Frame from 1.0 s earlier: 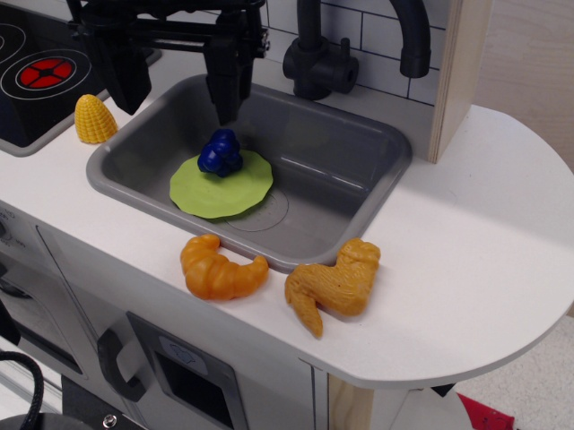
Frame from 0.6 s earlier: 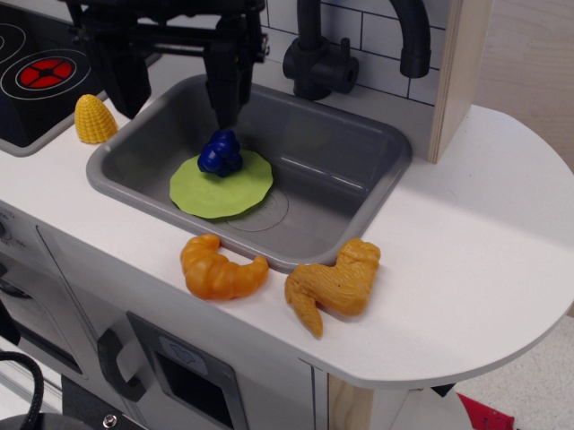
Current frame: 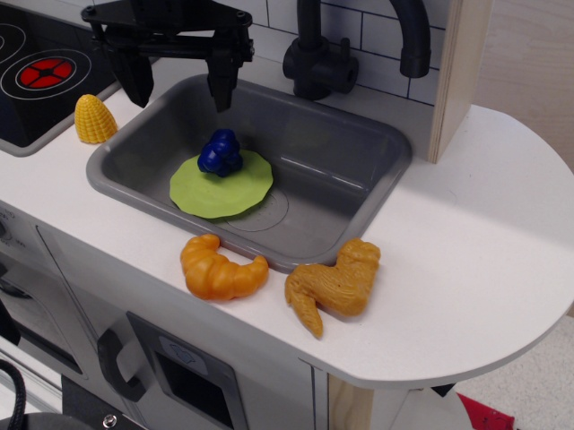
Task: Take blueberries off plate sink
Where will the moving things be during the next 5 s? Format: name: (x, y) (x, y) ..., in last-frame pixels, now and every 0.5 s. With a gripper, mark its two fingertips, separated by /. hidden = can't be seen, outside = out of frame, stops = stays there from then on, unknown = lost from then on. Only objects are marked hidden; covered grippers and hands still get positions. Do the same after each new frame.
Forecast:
blue toy blueberries: (220, 153) (220, 153) (220, 153) (220, 153) (220, 153) (216, 138) (216, 113) (232, 121) (269, 159) (280, 198) (293, 229)
black robot gripper: (142, 107)/(222, 111) (168, 109)/(240, 109) (186, 122)/(251, 121) (187, 141)/(250, 141) (188, 160)/(248, 160) (191, 144)/(242, 141) (192, 119)/(242, 113) (207, 129)/(260, 121) (244, 165)/(298, 159) (253, 201)/(310, 196) (254, 220)/(324, 216)

